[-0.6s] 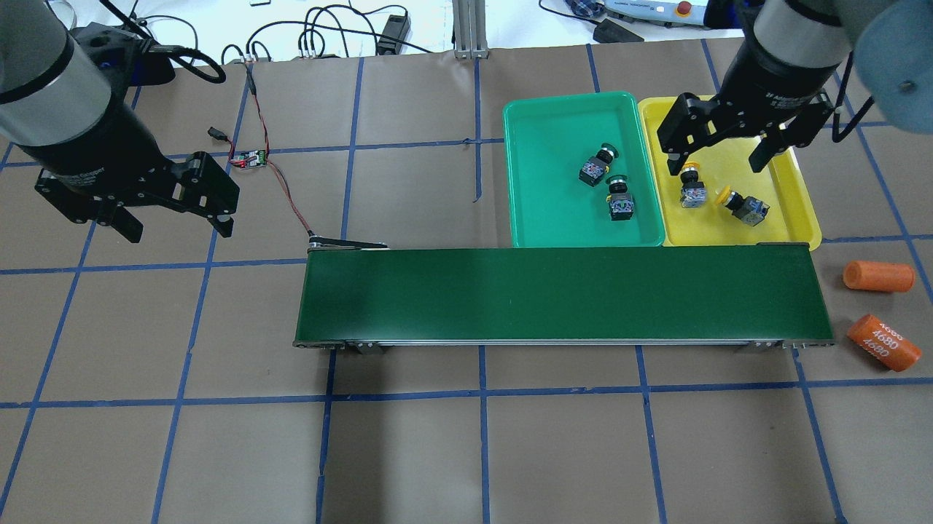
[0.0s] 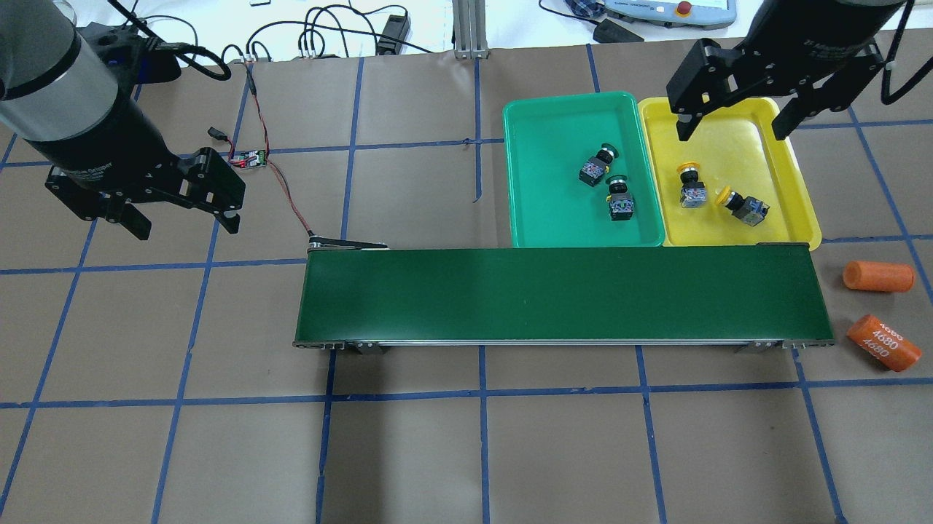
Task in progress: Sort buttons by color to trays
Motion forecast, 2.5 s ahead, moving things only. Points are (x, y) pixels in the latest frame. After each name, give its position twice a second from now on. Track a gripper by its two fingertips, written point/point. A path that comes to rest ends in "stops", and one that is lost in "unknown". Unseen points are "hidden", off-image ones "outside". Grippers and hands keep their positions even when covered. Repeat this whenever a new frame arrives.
robot's right gripper: (684, 134)/(771, 134) (678, 174)/(759, 164) (671, 159)/(750, 148) (650, 150)/(728, 138) stops

